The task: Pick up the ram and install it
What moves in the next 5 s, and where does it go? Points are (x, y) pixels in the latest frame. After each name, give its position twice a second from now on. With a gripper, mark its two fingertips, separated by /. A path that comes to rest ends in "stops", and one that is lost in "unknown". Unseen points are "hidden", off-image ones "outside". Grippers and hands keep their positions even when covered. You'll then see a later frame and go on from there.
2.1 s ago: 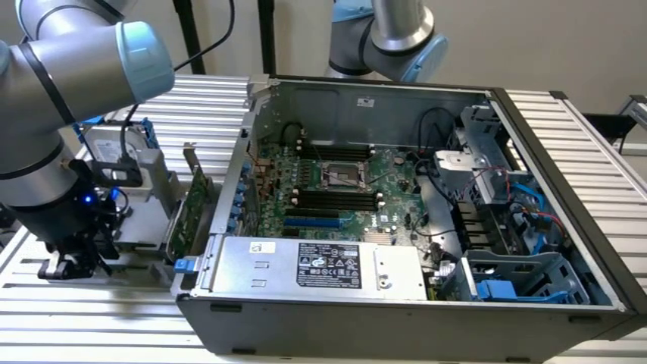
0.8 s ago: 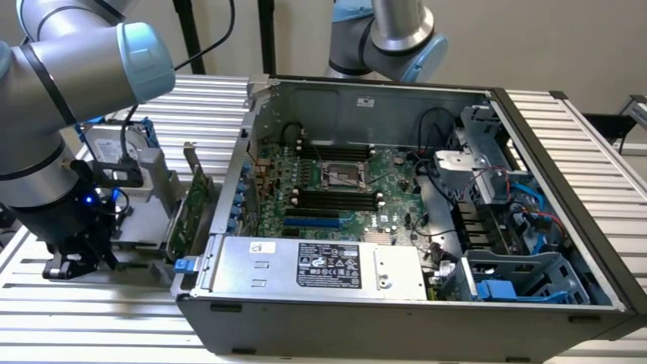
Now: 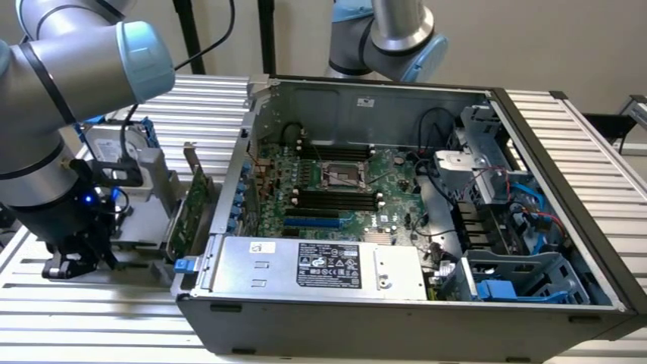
green RAM stick: (106, 265) (102, 263) (97, 260) (89, 254) (81, 245) (78, 234) (78, 222) (79, 210) (86, 199) (93, 187) (100, 176)
gripper: (107, 265)/(106, 267) (106, 264)/(105, 266) (103, 260)/(102, 262) (97, 252)/(96, 254) (91, 243)/(89, 245) (87, 233)/(86, 236) (87, 223)/(86, 225) (89, 211)/(87, 214) (92, 199)/(90, 201) (97, 186)/(96, 188) (108, 172)/(107, 175)

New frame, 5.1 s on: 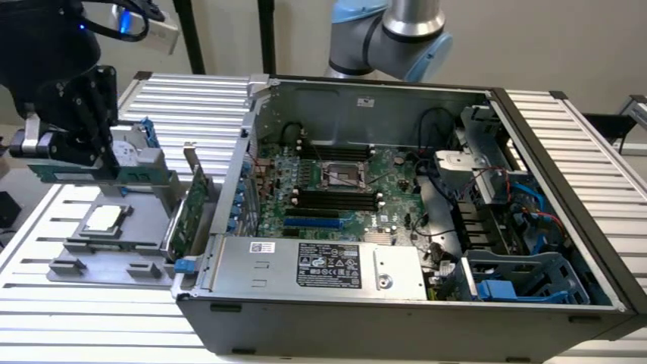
green RAM stick: (101, 174) (119, 166) (143, 163) (166, 161) (189, 160) (212, 159) (236, 157) (258, 156) (275, 153) (289, 150) (300, 145)
gripper: (112, 170)/(110, 173) (130, 162)/(129, 164) (152, 158)/(151, 161) (174, 157)/(174, 160) (197, 156)/(197, 158) (220, 155)/(219, 157) (242, 154)/(242, 156) (265, 153)/(264, 156) (283, 152)/(283, 154) (295, 148)/(295, 150) (307, 144)/(307, 146)

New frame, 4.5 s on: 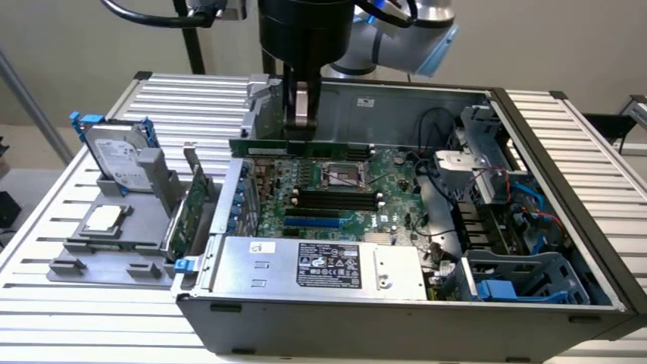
green RAM stick: (289, 150) (300, 145) (312, 141) (321, 137) (329, 132) (335, 128) (342, 124) stops
gripper: (295, 148)/(295, 150) (307, 144)/(307, 146) (318, 140)/(318, 142) (328, 136)/(328, 138) (335, 131)/(335, 133) (341, 127)/(341, 128) (346, 123)/(346, 125) stops

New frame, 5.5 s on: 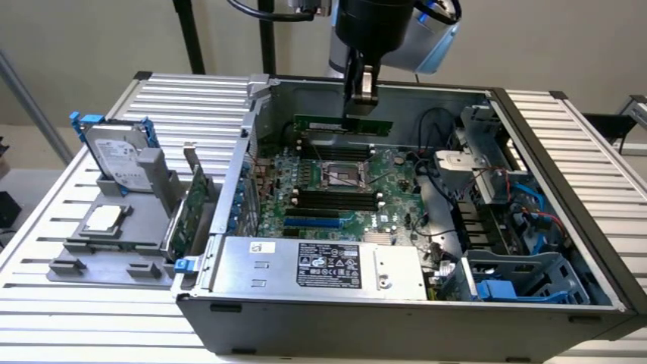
green RAM stick: (343, 125) (342, 130) (342, 135) (341, 140) (341, 145) (343, 151) (346, 157) (347, 164) (346, 170) (345, 174) (341, 178)
gripper: (348, 124)/(348, 126) (348, 129)/(348, 131) (347, 135)/(347, 136) (346, 140)/(346, 141) (346, 145)/(346, 146) (350, 150)/(350, 151) (353, 156)/(353, 158) (353, 163)/(353, 165) (352, 168)/(352, 170) (351, 172)/(351, 174) (347, 176)/(347, 178)

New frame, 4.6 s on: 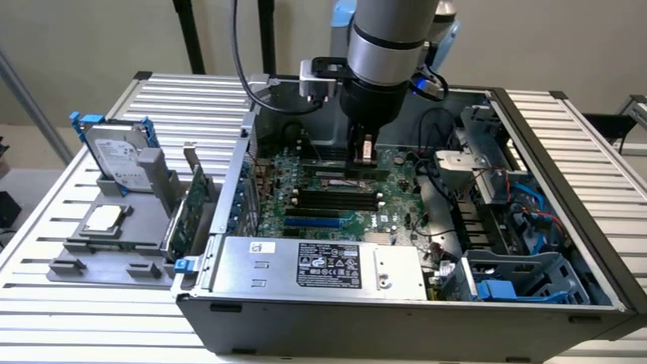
green RAM stick: (345, 175) (341, 179) (338, 182) (338, 186) (337, 189) (337, 193) stops
gripper: (351, 173)/(351, 175) (346, 177)/(346, 179) (343, 181)/(343, 183) (343, 185)/(344, 186) (343, 189)/(343, 190) (342, 192)/(342, 193) (342, 195)/(343, 197) stops

